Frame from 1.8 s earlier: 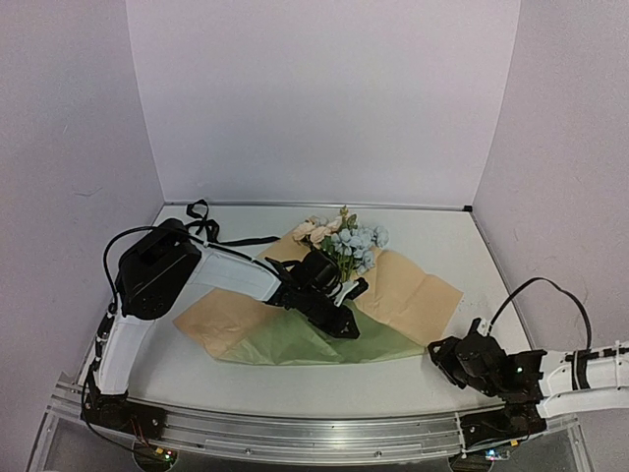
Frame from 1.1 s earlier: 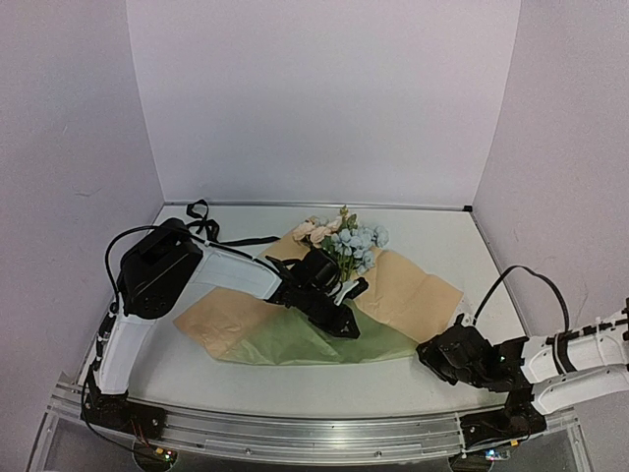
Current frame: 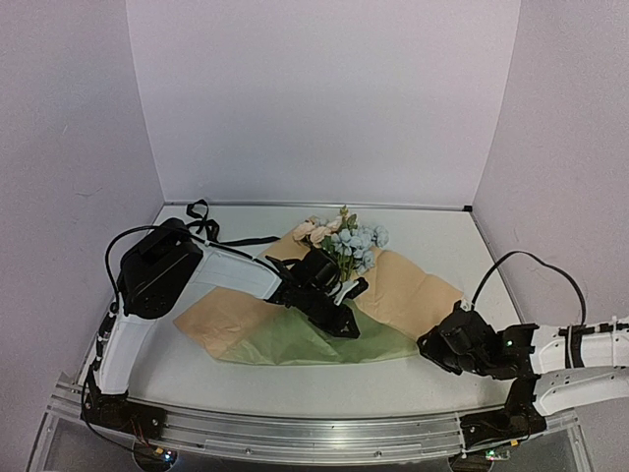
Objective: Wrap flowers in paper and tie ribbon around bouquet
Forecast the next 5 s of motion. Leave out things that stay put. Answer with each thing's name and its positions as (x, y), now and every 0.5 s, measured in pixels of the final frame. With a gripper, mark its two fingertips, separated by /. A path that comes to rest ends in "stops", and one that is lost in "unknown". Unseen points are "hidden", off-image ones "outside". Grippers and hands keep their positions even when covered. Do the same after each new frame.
green and tan wrapping paper: (316, 307) (316, 307) (316, 307) (302, 303) (296, 303) (292, 304) (294, 303) (288, 304) stops
left gripper: (357, 337)/(360, 333) (357, 337)/(360, 333) (357, 337)/(360, 333) (356, 337)/(359, 333) (353, 337)/(356, 333) (349, 336)/(352, 332) (319, 326)/(322, 322) (299, 341)/(302, 337) (296, 342)/(299, 338) (280, 301)/(291, 295) (281, 296)/(294, 284)
right gripper: (420, 352)/(417, 341) (415, 348)/(410, 338) (419, 348)/(417, 343) (387, 326)/(384, 319) (380, 324)/(377, 317) (375, 324)/(372, 317) (375, 321)/(372, 315) (358, 317)/(356, 311) (323, 321)/(321, 316) (313, 326)/(311, 322) (312, 326)/(309, 322)

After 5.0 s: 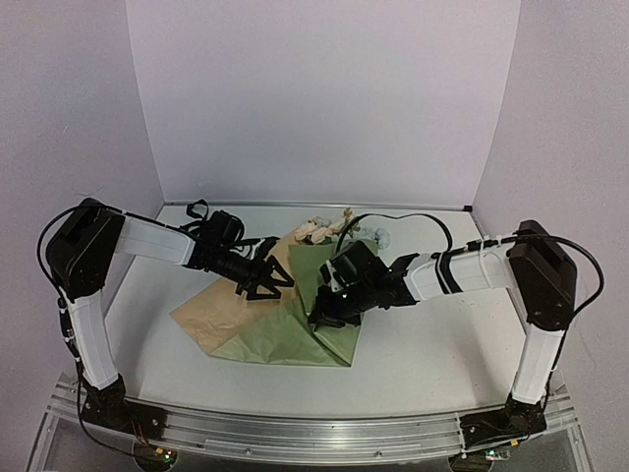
left gripper: (281, 296)/(294, 283) (286, 287)/(297, 275) (290, 283)/(294, 278) (288, 284)/(291, 280) (282, 282)/(285, 278) (298, 279)/(303, 275) (304, 307)/(310, 302) (298, 335)/(301, 331) stops
right gripper: (312, 326)/(309, 322) (306, 332)/(302, 326) (311, 332)/(296, 326) (324, 341)/(315, 337) (326, 352)/(321, 348) (326, 355)/(322, 351) (326, 355)/(322, 351) (325, 354)/(321, 350) (332, 335)/(326, 329) (345, 313)/(340, 307) (339, 332)/(333, 325)

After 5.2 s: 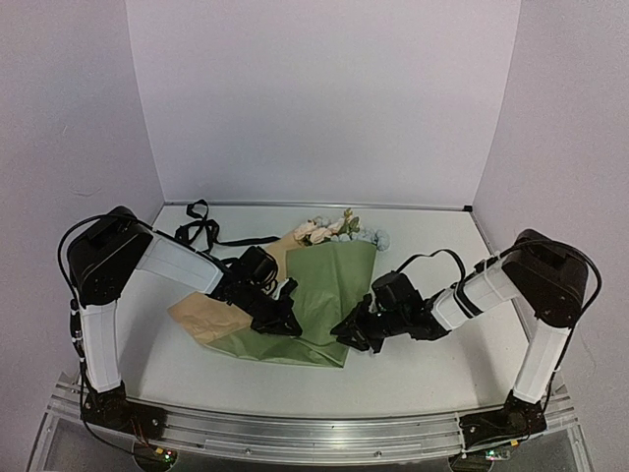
green and tan wrapping paper: (283, 304) (283, 304) (281, 304) (279, 304) (275, 303) (275, 302) (274, 301) (273, 300) stops
peach and blue flowers: (341, 249) (341, 249) (337, 247) (333, 246) (324, 244) stops
left gripper: (299, 336)/(302, 332) (299, 336)/(302, 332) (299, 336)/(302, 332) (300, 335)/(303, 331) (300, 334)/(303, 330) (299, 334)/(302, 330) (285, 329)/(289, 324) (271, 322)/(276, 318) (251, 328)/(259, 321) (226, 344)/(237, 332) (206, 354)/(217, 341)
right gripper: (336, 340)/(330, 332) (335, 349)/(329, 341) (344, 324)/(340, 316) (353, 299)/(350, 290) (356, 279)/(354, 269) (365, 263)/(362, 254) (341, 293)/(337, 286) (314, 327)/(310, 322) (301, 344)/(297, 341) (300, 346)/(296, 343) (298, 347)/(294, 344)

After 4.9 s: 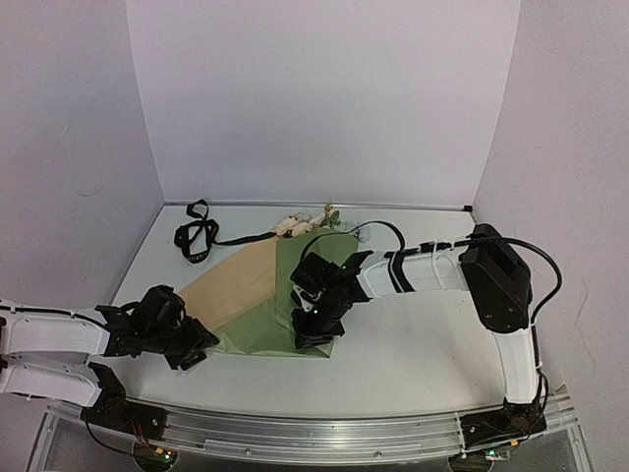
green and tan wrapping paper: (273, 296) (271, 294) (271, 286) (272, 287) (272, 287) (274, 284) (281, 277) (289, 275) (295, 275) (300, 276) (305, 279)
left gripper: (206, 356)/(219, 341) (206, 344)/(208, 340) (208, 331)/(209, 327) (212, 331)/(216, 325) (217, 330)/(223, 323) (221, 321)/(224, 316) (234, 300)/(236, 296) (248, 294)/(250, 290) (258, 292)/(260, 288) (273, 296)/(276, 292) (300, 311)/(303, 307)
right gripper: (299, 348)/(295, 345) (294, 344)/(290, 341) (304, 322)/(300, 319) (294, 328)/(290, 325) (284, 335)/(280, 332) (281, 337)/(277, 334) (276, 339)/(272, 335) (281, 335)/(277, 331) (300, 322)/(297, 319) (322, 316)/(316, 313) (348, 323)/(336, 318)

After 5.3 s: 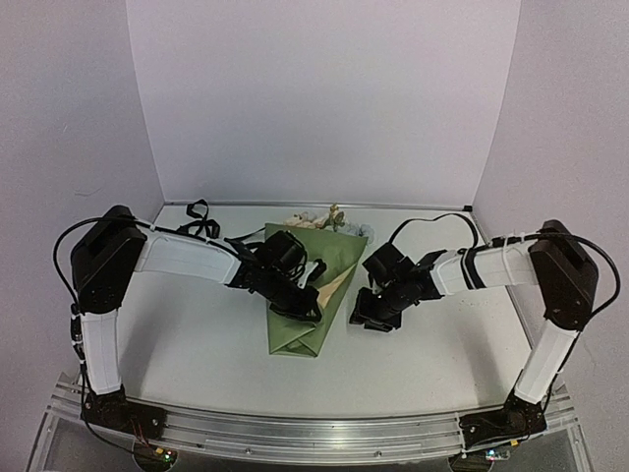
left gripper: (318, 322)/(321, 317) (320, 321)/(323, 316) (316, 318)/(319, 313) (311, 315)/(314, 311) (305, 326)/(307, 322) (303, 333)/(306, 329) (296, 327)/(300, 323) (285, 334)/(289, 330) (286, 343)/(290, 338) (284, 340)/(289, 334) (282, 337)/(288, 330)
right gripper: (365, 327)/(349, 322) (365, 286)/(343, 273) (358, 276)/(342, 265) (349, 278)/(343, 272) (345, 275)/(342, 271) (350, 277)/(340, 271) (325, 298)/(317, 294) (302, 315)/(297, 311) (302, 330)/(297, 327) (305, 333)/(300, 330) (307, 337)/(303, 334)

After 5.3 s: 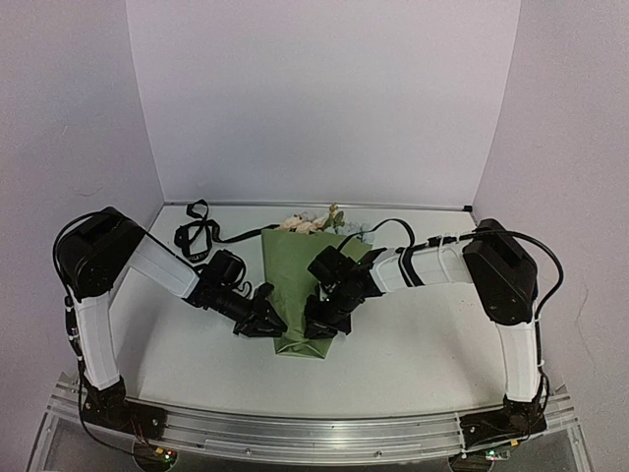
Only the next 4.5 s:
black ribbon: (208, 234) (208, 234) (208, 234) (208, 234) (208, 234) (208, 234) (208, 234) (208, 235) (211, 234) (222, 225)
left gripper: (281, 335)/(287, 328) (276, 309)/(281, 301) (269, 277)/(273, 268) (260, 243)/(264, 234) (252, 226)/(256, 217) (235, 223)/(243, 214) (208, 241)/(223, 232) (194, 247)/(211, 241) (206, 225)/(211, 223) (239, 163)/(242, 158)
right gripper: (309, 338)/(305, 335) (309, 338)/(305, 335) (308, 338)/(304, 335) (308, 338)/(304, 335) (316, 320)/(309, 316) (331, 304)/(322, 298) (354, 310)/(341, 303) (365, 299)/(349, 293) (370, 288)/(354, 282) (371, 269)/(353, 264)

